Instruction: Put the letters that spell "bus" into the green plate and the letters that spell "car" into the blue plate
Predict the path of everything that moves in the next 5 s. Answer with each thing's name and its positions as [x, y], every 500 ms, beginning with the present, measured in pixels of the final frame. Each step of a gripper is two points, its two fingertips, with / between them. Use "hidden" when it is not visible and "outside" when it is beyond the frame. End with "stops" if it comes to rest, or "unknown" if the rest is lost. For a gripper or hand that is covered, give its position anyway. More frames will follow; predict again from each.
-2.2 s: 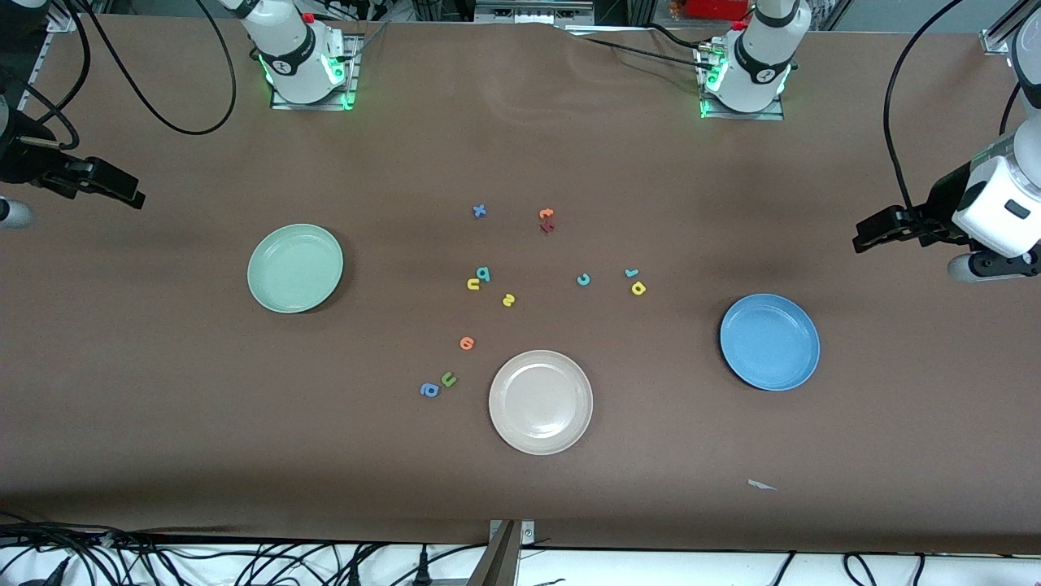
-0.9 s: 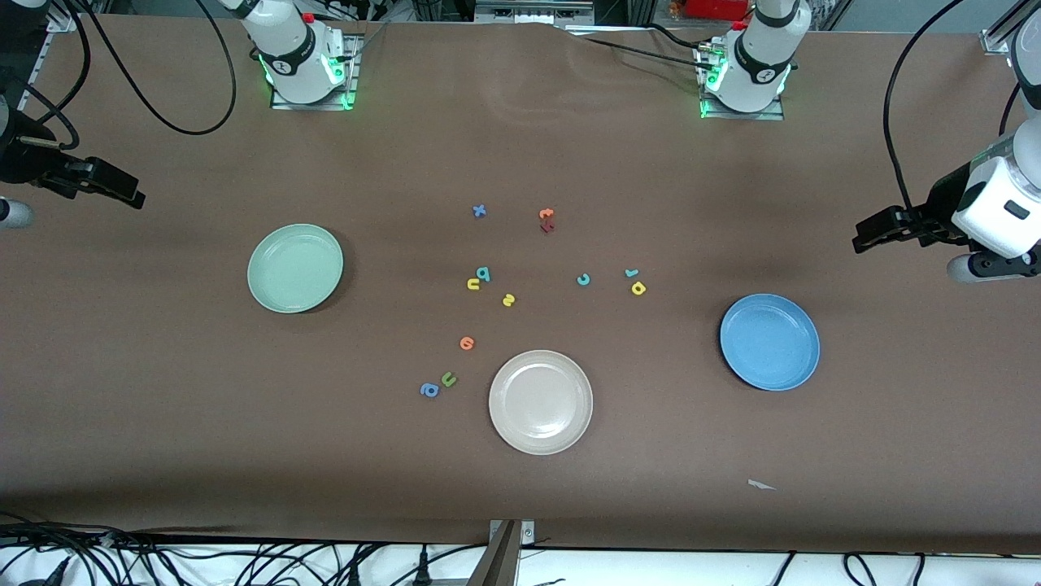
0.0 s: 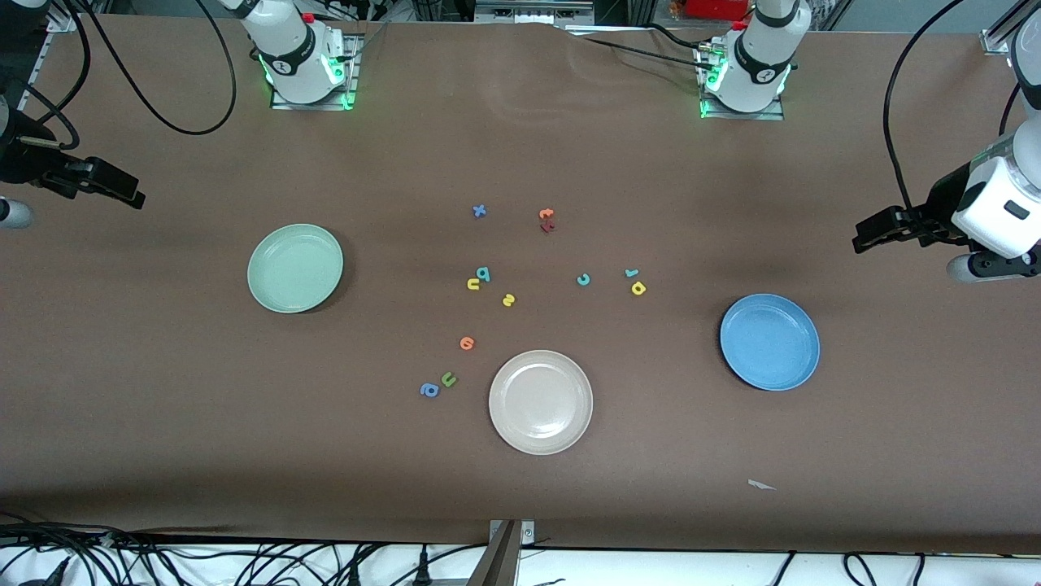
robot's left gripper: [857, 245]/[917, 240] [857, 246]/[917, 240] [857, 246]/[917, 240] [857, 246]/[917, 240] [857, 246]/[917, 240] [857, 246]/[917, 240] [857, 246]/[917, 240] [833, 256]/[891, 251] [714, 290]/[766, 284] [635, 281]/[681, 281] [617, 267]/[658, 270]
robot's right gripper: [79, 194]/[140, 203] [79, 194]/[140, 203] [79, 194]/[140, 203] [79, 194]/[140, 203] [79, 194]/[140, 203] [79, 194]/[140, 203] [79, 194]/[140, 203] [83, 194]/[144, 203] [147, 193]/[207, 196] [264, 239]/[317, 247] [362, 251]/[402, 277]

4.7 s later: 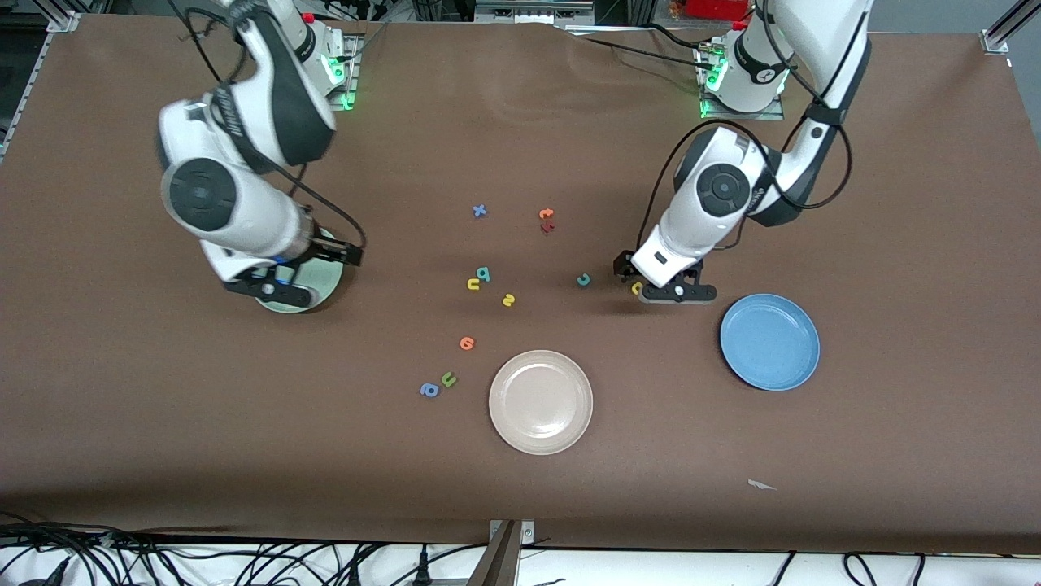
yellow letter a: [638, 288] [638, 288] hidden hidden hidden hidden hidden hidden hidden [765, 335] [765, 335]
robot's left gripper: [623, 277]/[666, 278] [617, 270]/[658, 272] [617, 285]/[657, 287] [617, 289]/[649, 292] [624, 290]/[645, 291] [627, 290]/[641, 291] [665, 303]/[680, 303] [763, 329]/[778, 331] [747, 327]/[785, 334] [667, 314]/[710, 313] [616, 290]/[656, 283]
robot's right gripper: [303, 248]/[352, 261] [382, 254]/[416, 284] [440, 269]/[460, 299] [464, 272]/[478, 295] [474, 276]/[484, 293] [473, 277]/[483, 294] [472, 283]/[479, 293] [423, 280]/[432, 289] [318, 270]/[330, 277] [296, 262]/[324, 278] [386, 254]/[412, 286]

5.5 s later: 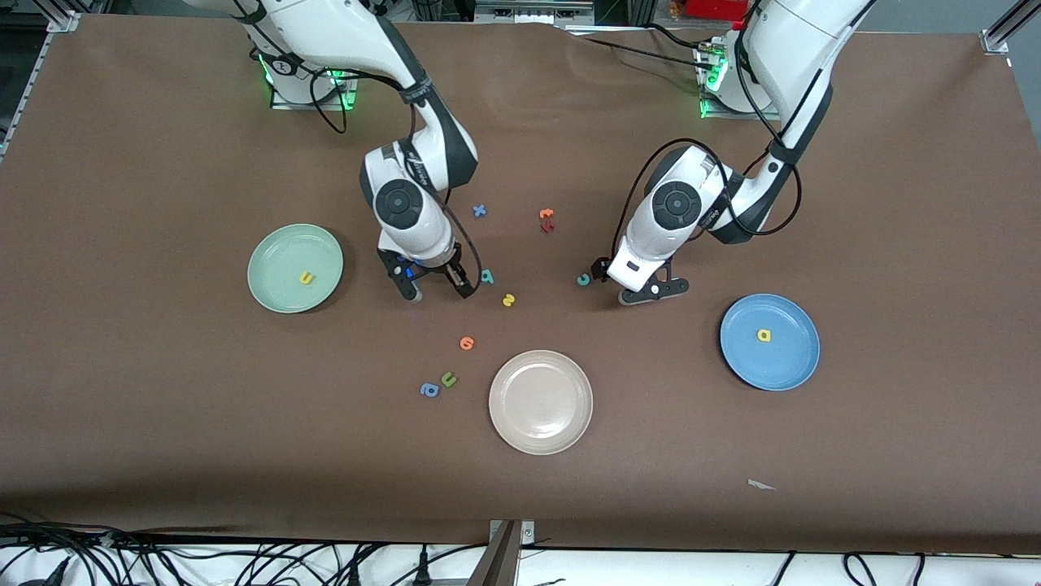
teal letter b: [486, 277] hidden hidden hidden hidden hidden hidden hidden hidden [322, 252] [322, 252]
robot's left gripper: [602, 277]/[642, 269] [605, 269]/[645, 263] [612, 268]/[644, 264] [617, 271]/[642, 267] [620, 272]/[640, 269] [623, 272]/[637, 270] [630, 280]/[644, 278] [714, 309]/[729, 310] [740, 314]/[769, 318] [673, 304]/[717, 305] [584, 279]/[625, 272]
robot's right gripper: [446, 258]/[466, 289] [473, 261]/[491, 288] [479, 266]/[492, 284] [483, 269]/[492, 281] [461, 273]/[470, 284] [381, 267]/[394, 278] [295, 251]/[313, 261] [309, 244]/[348, 264] [408, 258]/[453, 265] [462, 308]/[504, 314] [498, 307]/[525, 312]

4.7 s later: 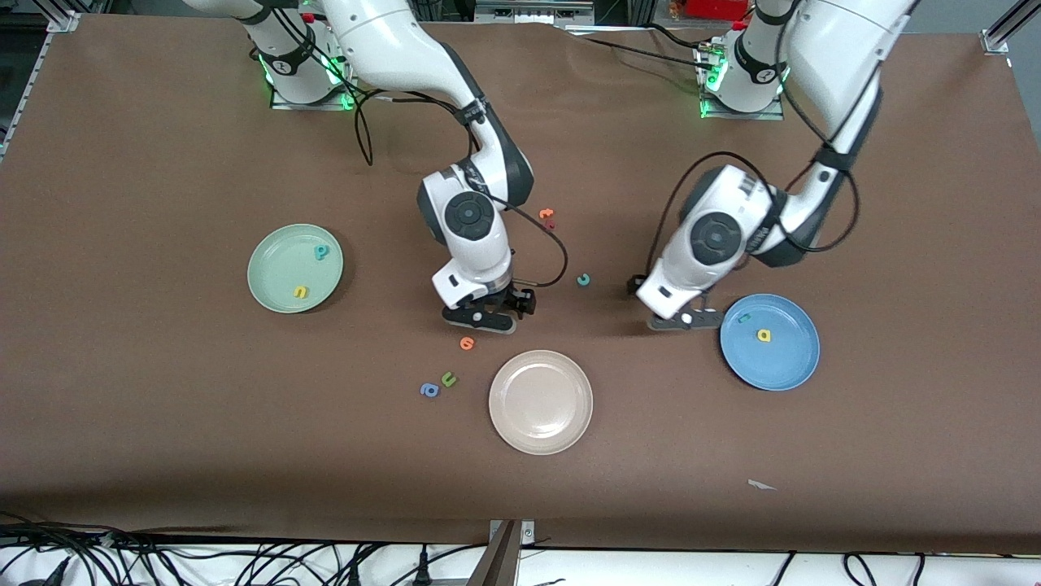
teal letter c: [582, 280] hidden hidden hidden hidden hidden hidden [753, 343] stops
robot's left gripper: [639, 293]/[682, 290] [567, 274]/[607, 267] [567, 279]/[600, 272] [573, 281]/[593, 276] [577, 281]/[589, 278] [642, 313]/[655, 310] [747, 336]/[763, 337] [767, 346]/[813, 348] [821, 317]/[870, 325] [864, 255]/[926, 266] [868, 234]/[932, 245]
robot's right gripper: [481, 308]/[520, 315] [499, 307]/[523, 312] [498, 302]/[516, 306] [495, 296]/[504, 297] [398, 287]/[408, 287] [306, 285]/[316, 285] [281, 274]/[312, 275] [257, 277]/[307, 276] [230, 253]/[287, 248] [205, 242]/[265, 240] [130, 224]/[190, 228]

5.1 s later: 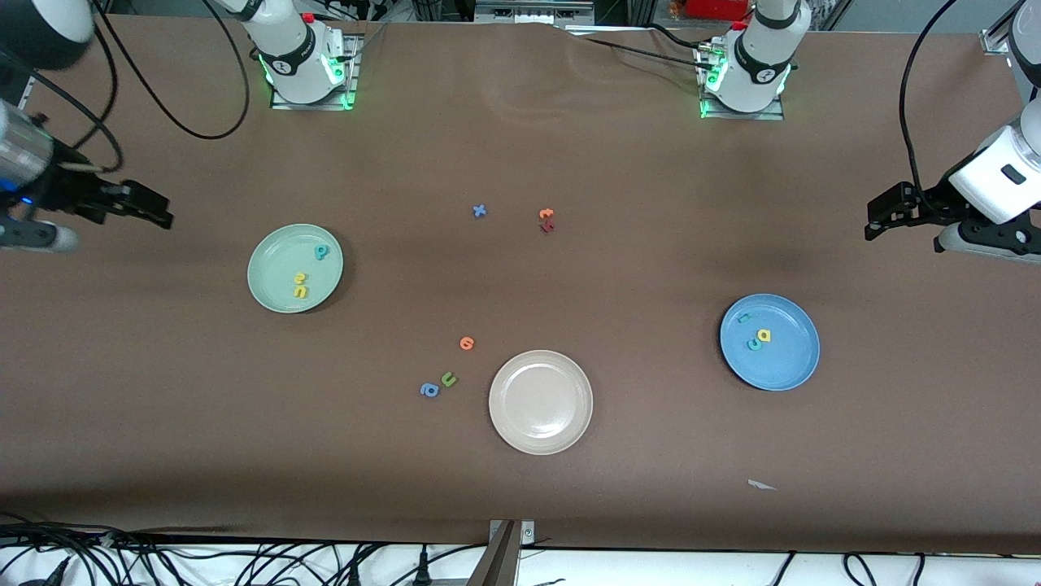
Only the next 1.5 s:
robot's right gripper: [106, 217]/[167, 222] [101, 195]/[162, 198] stops

